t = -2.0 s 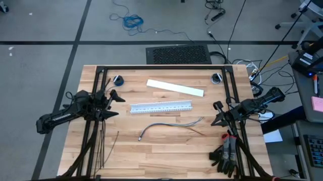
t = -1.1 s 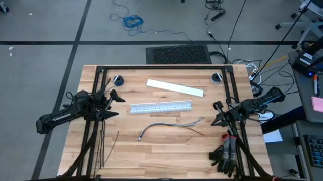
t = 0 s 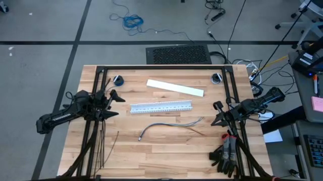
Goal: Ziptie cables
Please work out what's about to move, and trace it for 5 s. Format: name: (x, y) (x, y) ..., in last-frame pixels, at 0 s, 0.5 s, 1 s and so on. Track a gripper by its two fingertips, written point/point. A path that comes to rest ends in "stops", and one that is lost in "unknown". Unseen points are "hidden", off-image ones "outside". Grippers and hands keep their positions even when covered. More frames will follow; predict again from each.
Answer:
robot's left gripper: (126, 102)/(119, 114) (126, 102)/(119, 114) (126, 101)/(120, 113) (126, 97)/(121, 109) (124, 91)/(122, 104) (123, 85)/(126, 97) (119, 79)/(124, 86) (120, 81)/(125, 88) (117, 79)/(123, 83) (119, 79)/(125, 87) (119, 78)/(125, 87)
robot's right gripper: (211, 125)/(211, 125) (211, 125)/(211, 125) (211, 125)/(211, 125) (209, 126)/(209, 126) (201, 118)/(201, 118) (196, 119)/(196, 119) (192, 98)/(192, 98) (191, 98)/(191, 98) (190, 102)/(190, 102) stops

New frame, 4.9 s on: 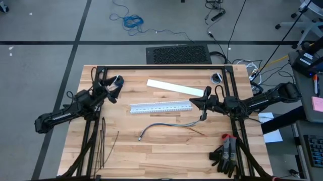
white slotted cable duct: (161, 107) (161, 107) (161, 107) (161, 107) (161, 107) (161, 107) (161, 104) (159, 100) stops
robot's left gripper: (118, 77)/(124, 86) (117, 77)/(124, 85) (115, 76)/(123, 83) (118, 75)/(125, 86) (132, 93)/(135, 103) (132, 105)/(136, 114) (144, 116)/(145, 125) (146, 104)/(148, 112) (131, 110)/(135, 119) (120, 125)/(127, 132) (116, 134)/(123, 139)
robot's right gripper: (189, 99)/(189, 99) (174, 105)/(174, 105) (167, 100)/(167, 100) (148, 100)/(148, 100) (141, 116)/(141, 112) (154, 123)/(153, 120) (161, 119)/(161, 116) (161, 106)/(160, 104) (151, 115)/(150, 112) (144, 116)/(143, 113) (145, 115)/(144, 112)

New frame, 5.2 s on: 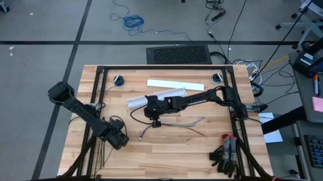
black zip tie: (112, 149) (111, 146) (123, 133) (147, 115) (163, 113) (166, 113) (167, 113) (168, 115) (173, 127) (182, 138) (182, 138)
black zip tie: (104, 143) (104, 143) (106, 142) (110, 140) stops
robot's left gripper: (116, 134)/(122, 138) (121, 132)/(121, 132) (139, 120)/(139, 120) (151, 102)/(151, 102) (166, 106)/(166, 106) (168, 106)/(168, 106) (168, 104)/(168, 104) (168, 106)/(168, 106) (159, 118)/(158, 123) (172, 128)/(170, 132) (177, 131)/(174, 135)
robot's right gripper: (146, 116)/(145, 113) (149, 116)/(149, 113) (155, 115)/(155, 114) (169, 113)/(169, 112) (168, 117)/(168, 113) (167, 115)/(167, 110) (166, 112)/(166, 110) (167, 119)/(167, 119) (174, 130)/(174, 130) (183, 141)/(183, 141) (182, 139)/(182, 139)

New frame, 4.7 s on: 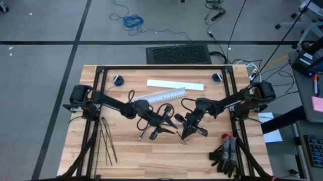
black zip tie: (181, 138) (182, 139) (182, 139) (181, 138) (181, 138) (181, 139) (181, 138) (180, 136) (181, 130) (180, 122) (180, 112)
robot's left gripper: (177, 129)/(175, 134) (176, 134)/(173, 138) (178, 132)/(175, 135) (178, 132)/(176, 134) (175, 135)/(175, 135) (176, 135)/(175, 136) (178, 134)/(174, 138) (177, 135)/(175, 138) (180, 130)/(180, 131) (181, 117)/(181, 118) (176, 107)/(176, 107)
robot's right gripper: (182, 139)/(182, 139) (182, 140)/(182, 140) (181, 139)/(181, 139) (182, 140)/(182, 140) (182, 140)/(182, 140) (181, 140)/(181, 140) (182, 140)/(182, 140) (182, 140)/(182, 140) (177, 136)/(177, 136) (172, 128)/(172, 123) (182, 115)/(184, 110)

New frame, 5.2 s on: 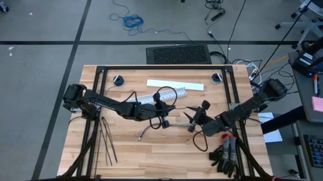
black zip tie: (181, 109) (182, 105) (182, 104) (175, 105) (167, 106) (159, 108) (152, 113) (151, 116) (153, 120) (154, 121) (156, 122)
robot's left gripper: (176, 106)/(176, 106) (176, 101)/(176, 101) (176, 101)/(176, 102) (161, 101)/(161, 102) (142, 109)/(142, 111) (141, 104)/(142, 106) (139, 103)/(140, 104) (138, 101)/(139, 102) (138, 101)/(139, 102) (146, 119)/(145, 121) (153, 145)/(152, 146)
robot's right gripper: (184, 112)/(187, 107) (175, 106)/(178, 102) (176, 102)/(176, 102) (173, 105)/(173, 105) (163, 99)/(163, 99) (155, 92)/(155, 92) (147, 110)/(147, 110) (146, 99)/(146, 99) (149, 115)/(149, 115) (145, 109)/(145, 109) (149, 112)/(149, 112)

